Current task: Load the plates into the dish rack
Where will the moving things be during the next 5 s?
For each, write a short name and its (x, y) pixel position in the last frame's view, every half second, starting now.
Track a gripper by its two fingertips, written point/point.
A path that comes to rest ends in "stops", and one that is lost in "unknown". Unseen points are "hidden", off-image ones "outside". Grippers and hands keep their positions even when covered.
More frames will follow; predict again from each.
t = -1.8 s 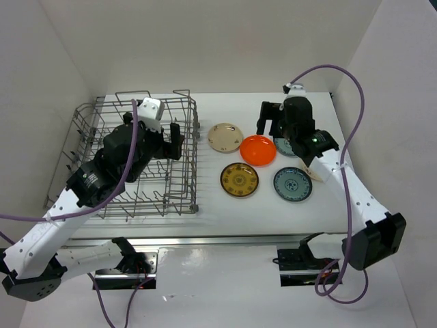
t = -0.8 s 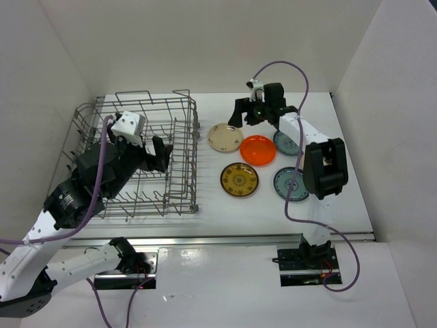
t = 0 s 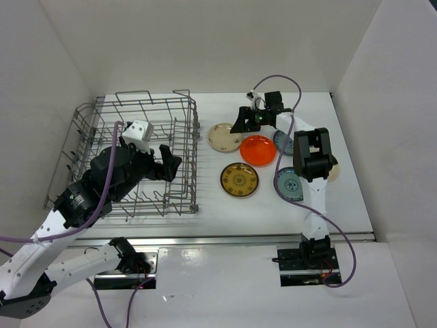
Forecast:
cream floral plate: (225, 137) (226, 137) (226, 137) (225, 138) (229, 120) (234, 101) (235, 100) (236, 100) (234, 100) (213, 90) (149, 99)
robot's left gripper: (155, 150)/(181, 158) (156, 153)/(181, 160) (156, 153)/(181, 160) (155, 153)/(180, 159) (155, 142)/(182, 146) (195, 95)/(221, 106) (196, 81)/(219, 93) (207, 91)/(217, 102) (215, 102)/(215, 103) (196, 90)/(196, 90) (111, 84)/(111, 84)
robot's right gripper: (231, 132)/(240, 131) (235, 130)/(245, 130) (235, 135)/(242, 135) (238, 136)/(238, 136) (245, 124)/(245, 124) (258, 80)/(258, 80) (261, 85)/(261, 85) (258, 90)/(258, 90) (256, 92)/(256, 92) (249, 95)/(266, 86) (257, 107)/(278, 103)

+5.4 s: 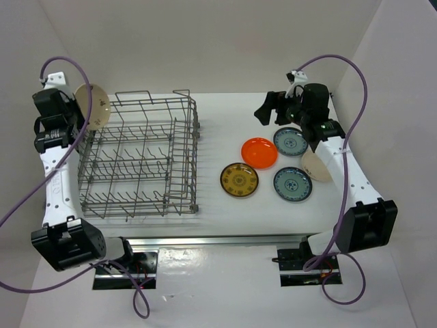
cream floral plate: (92, 107) (79, 125) (83, 136) (87, 141) (93, 143) stops
orange plate: (259, 153) (259, 153) (259, 153) (259, 153) (259, 153) (259, 153) (259, 153) (259, 153) (259, 153) (257, 152) (253, 141)
robot's left gripper: (76, 115)/(76, 115) (62, 133)/(62, 133) (67, 143)/(67, 143) (72, 143)/(72, 143) (78, 147)/(78, 147) (68, 146)/(88, 143) (76, 117)/(102, 114) (124, 116)/(145, 117) (133, 119)/(153, 121) (132, 120)/(153, 122) (142, 121)/(160, 122)
robot's right gripper: (255, 113)/(275, 110) (250, 118)/(268, 116) (249, 116)/(267, 114) (249, 116)/(267, 115) (250, 116)/(269, 115) (252, 117)/(271, 117) (270, 135)/(289, 140) (271, 149)/(287, 156) (268, 157)/(283, 164) (268, 154)/(272, 157) (271, 148)/(271, 148)

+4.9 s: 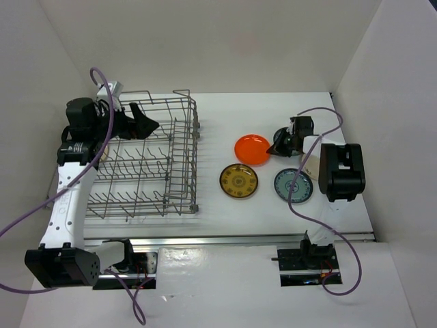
orange plate: (253, 150) (256, 109) (239, 115) (234, 119) (234, 120) (227, 119) (177, 92) (109, 115) (86, 125) (92, 131) (95, 134)
robot's left gripper: (140, 121)/(158, 124) (175, 118)/(188, 122) (213, 120)/(224, 124) (213, 116)/(224, 121) (208, 118)/(219, 122) (217, 126)/(217, 126) (156, 91)/(156, 91) (95, 131)/(95, 131) (72, 135)/(72, 135) (77, 140)/(77, 140) (81, 143)/(81, 143)
robot's right gripper: (269, 152)/(269, 152) (274, 109)/(274, 109) (251, 115)/(251, 115) (254, 114)/(254, 114) (254, 114)/(254, 114) (249, 120)/(254, 118) (250, 123)/(269, 121) (246, 131)/(265, 131) (248, 131)/(267, 133) (246, 137)/(265, 139) (245, 136)/(264, 138)

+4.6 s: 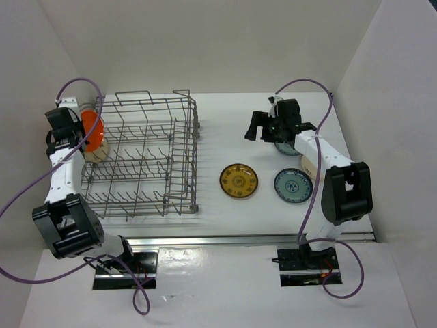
orange plate: (92, 131) (96, 135) (98, 138) (102, 142) stops
yellow patterned plate: (238, 180) (238, 180) (238, 180) (238, 180) (238, 180) (238, 180) (235, 181) (235, 168) (238, 128) (233, 112) (236, 111)
robot's left gripper: (75, 138)/(75, 138) (82, 143)/(82, 143) (85, 144)/(85, 144) (91, 146)/(92, 146) (79, 142)/(96, 140) (88, 119)/(112, 117) (110, 114)/(132, 116) (130, 124)/(146, 126) (169, 118)/(177, 123) (214, 115)/(221, 122) (210, 111)/(220, 117)
robot's right gripper: (246, 136)/(264, 138) (245, 136)/(264, 138) (245, 136)/(263, 138) (245, 137)/(263, 139) (244, 138)/(262, 140) (247, 169)/(264, 171) (247, 179)/(258, 181) (250, 176)/(250, 176) (260, 115)/(260, 115) (254, 110)/(254, 110) (257, 109)/(257, 109)

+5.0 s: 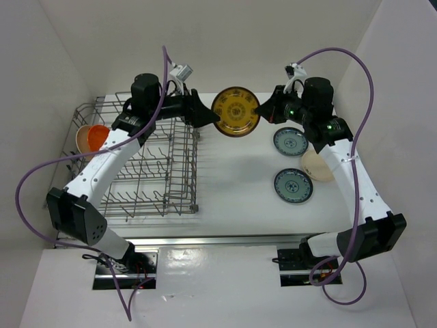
yellow patterned plate: (236, 111) (235, 114) (207, 99) (146, 98) (102, 119) (102, 132) (105, 135) (110, 140) (113, 143) stops
robot's left gripper: (210, 111)/(220, 117) (217, 119)/(219, 119) (214, 114)/(214, 114) (110, 96)/(110, 96) (85, 136)/(85, 136) (87, 142)/(87, 142) (94, 143)/(94, 143) (103, 148)/(103, 148) (100, 145)/(116, 144) (112, 118)/(133, 118) (158, 115)/(175, 120)
robot's right gripper: (257, 109)/(257, 109) (254, 111)/(254, 111) (243, 116)/(260, 112) (252, 138)/(272, 138) (250, 140)/(270, 140) (250, 141)/(270, 142) (255, 139)/(276, 142) (263, 140)/(283, 146) (271, 139)/(291, 146) (289, 143)/(308, 152) (297, 133)/(314, 141)

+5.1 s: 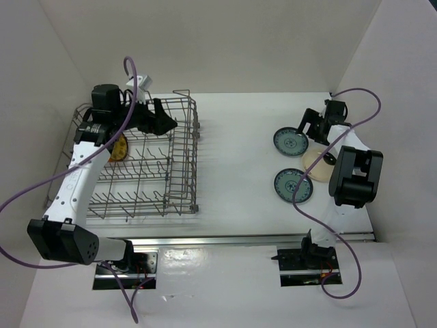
blue patterned plate: (290, 141) (290, 141) (285, 135) (270, 128) (246, 126) (229, 119) (173, 93) (107, 109) (109, 130) (118, 138) (124, 143)
robot's left gripper: (161, 118)/(177, 123) (170, 123)/(185, 129) (184, 125)/(198, 132) (221, 132)/(231, 136) (224, 132)/(234, 134) (229, 131)/(229, 131) (143, 78)/(143, 78) (94, 123)/(94, 123) (100, 136)/(100, 136) (113, 144)/(113, 144) (108, 146)/(125, 144)
robot's right gripper: (297, 132)/(315, 140) (296, 138)/(310, 144) (298, 139)/(298, 139) (284, 114)/(284, 114) (262, 122)/(262, 122) (251, 128)/(266, 127) (264, 124)/(286, 126) (260, 141)/(281, 144) (267, 141)/(287, 145) (279, 137)/(299, 143) (295, 137)/(315, 147)

